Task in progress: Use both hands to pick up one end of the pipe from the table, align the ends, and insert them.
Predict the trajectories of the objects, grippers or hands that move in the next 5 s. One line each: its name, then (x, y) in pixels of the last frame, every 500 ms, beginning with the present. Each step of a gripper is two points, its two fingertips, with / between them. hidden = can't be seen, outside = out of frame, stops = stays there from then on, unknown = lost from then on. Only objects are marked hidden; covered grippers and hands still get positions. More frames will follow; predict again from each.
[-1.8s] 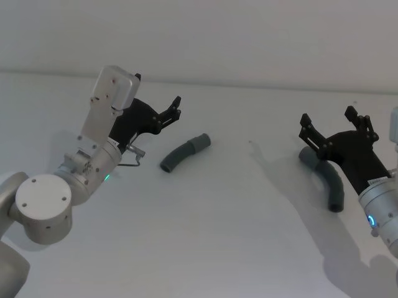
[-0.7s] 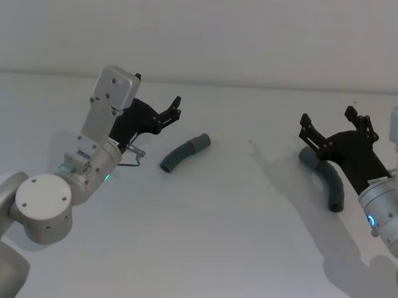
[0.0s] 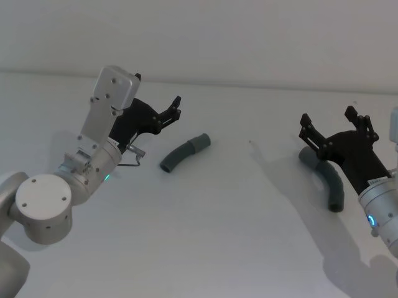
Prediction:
robot's left gripper: (140, 76)/(178, 100) (141, 76)/(179, 100) (157, 84)/(193, 108) (169, 104)/(200, 133) (171, 119)/(198, 150) (180, 122)/(209, 150) (183, 130)/(211, 156) (181, 131)/(208, 157) (179, 132)/(206, 158) (177, 132)/(204, 157) (181, 137)/(198, 152)

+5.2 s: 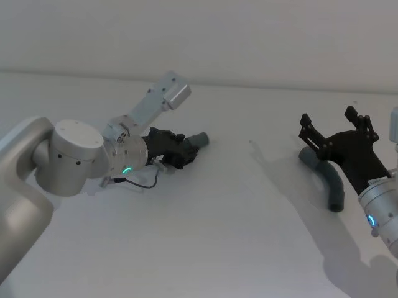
robot's right gripper: (304, 116)/(347, 107) (312, 129)/(354, 117) (318, 150)/(357, 134) (312, 162)/(349, 144) (311, 166)/(347, 153) (307, 169)/(342, 157) (304, 172)/(338, 161) (303, 172)/(334, 162) (310, 170)/(327, 165) (316, 169)/(323, 167) (316, 168)/(323, 166)

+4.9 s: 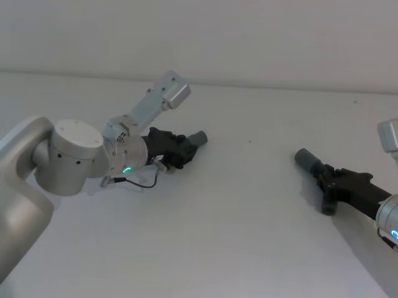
gray hose with white connector: (185, 147) (189, 134) (193, 120) (199, 115) (206, 115) (218, 121) (230, 126) (231, 130) (228, 129) (228, 127) (226, 126)
gray corrugated hose: (322, 178) (324, 157) (326, 137) (327, 133) (328, 138) (329, 149) (326, 156) (325, 156) (323, 156) (322, 157) (326, 156)
robot's left gripper: (184, 140)/(194, 149) (185, 136)/(195, 145) (193, 112)/(202, 122) (202, 103)/(209, 115) (208, 106)/(213, 119) (224, 112)/(227, 127) (238, 118)/(240, 134) (239, 123)/(241, 139) (234, 123)/(235, 138) (233, 119)/(235, 134) (232, 119)/(234, 134)
robot's right gripper: (316, 169)/(323, 167) (316, 154)/(323, 152) (319, 128)/(326, 125) (321, 122)/(327, 117) (319, 133)/(323, 126) (319, 144)/(322, 137) (316, 152)/(318, 145) (314, 152)/(317, 145) (313, 152)/(316, 145) (312, 153)/(315, 146) (315, 151)/(318, 145)

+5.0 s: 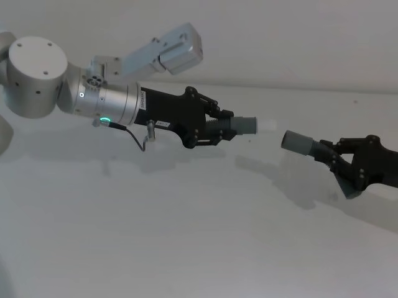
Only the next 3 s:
gray corrugated hose: (326, 156) (328, 155) (326, 153) (324, 150) (320, 149) (313, 153) (310, 155)
robot's left gripper: (232, 119)/(234, 134) (232, 120)/(233, 135) (233, 121)/(234, 136) (233, 122)/(235, 137) (235, 121)/(237, 136) (239, 119)/(241, 135) (241, 122)/(243, 138)
robot's right gripper: (315, 151)/(318, 145) (318, 150)/(321, 143) (317, 149)/(320, 142) (314, 145)/(317, 138) (309, 144)/(312, 137) (302, 150)/(304, 142) (299, 151)/(301, 143)

